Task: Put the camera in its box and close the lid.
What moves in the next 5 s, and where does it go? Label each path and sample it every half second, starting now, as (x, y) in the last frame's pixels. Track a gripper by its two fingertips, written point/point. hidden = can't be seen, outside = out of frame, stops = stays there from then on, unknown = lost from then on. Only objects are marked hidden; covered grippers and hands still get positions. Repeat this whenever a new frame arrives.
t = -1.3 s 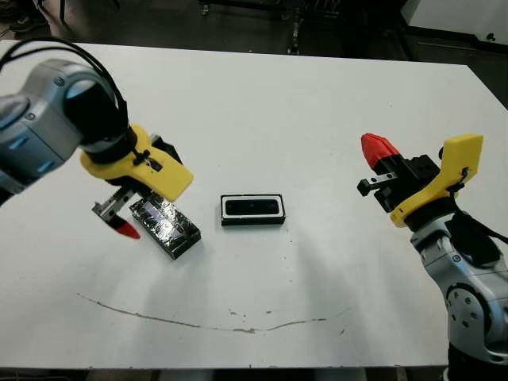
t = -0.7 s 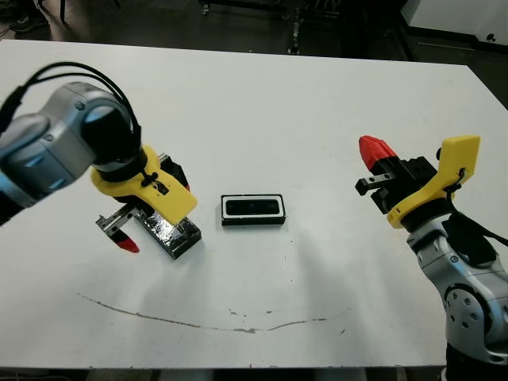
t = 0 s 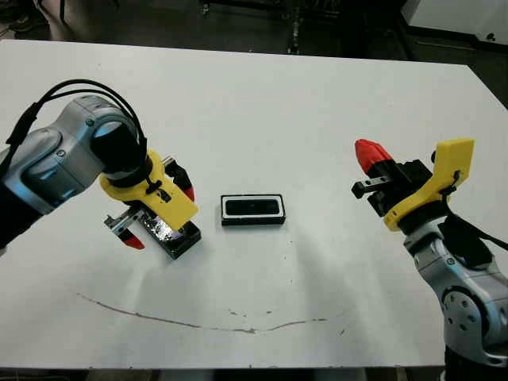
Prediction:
glossy black box lid: (165, 225) (165, 225) (165, 225) (165, 225) (165, 225) (165, 225) (164, 223) (163, 219) (163, 208) (166, 187) (172, 176)
left gripper: (144, 248)/(194, 202) (144, 247)/(191, 201) (144, 245)/(188, 201) (144, 243)/(185, 201) (147, 237)/(186, 197) (147, 234)/(183, 202) (147, 232)/(178, 204) (147, 230)/(173, 202) (150, 222)/(170, 192) (159, 206)/(168, 172) (170, 198)/(170, 164)
right gripper: (356, 142)/(360, 139) (355, 146)/(359, 143) (353, 150)/(358, 147) (352, 154)/(357, 151) (352, 155)/(357, 152) (351, 156)/(356, 153) (349, 159)/(353, 156) (345, 164)/(350, 161) (342, 167)/(347, 164) (339, 169)/(344, 166) (337, 170)/(342, 167)

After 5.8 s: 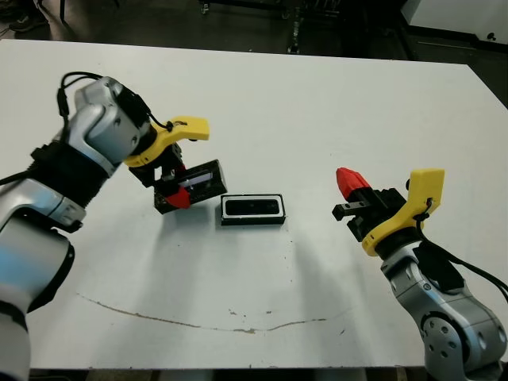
glossy black box lid: (190, 187) (203, 191) (208, 194) (213, 198) (219, 202) (222, 204) (224, 206) (230, 206) (236, 206) (245, 206) (255, 207)
left gripper: (188, 208)/(187, 175) (201, 212)/(200, 179) (206, 214)/(205, 181) (210, 219)/(209, 186) (216, 223)/(215, 190) (219, 225)/(219, 192) (222, 227)/(222, 193) (228, 227)/(228, 194) (235, 226)/(234, 194) (245, 226)/(244, 194) (255, 227)/(254, 194)

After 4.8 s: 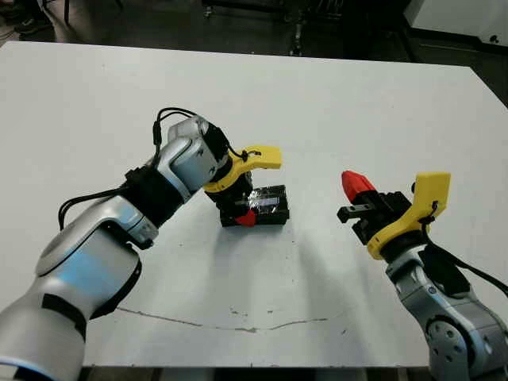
left gripper: (254, 226)/(253, 194) (256, 227)/(256, 194) (257, 229)/(256, 195) (243, 225)/(242, 187) (229, 221)/(227, 178) (189, 211)/(184, 165) (198, 168)/(179, 135) (244, 156)/(226, 144) (262, 181)/(254, 178) (262, 198)/(257, 196) (239, 178)/(234, 175)

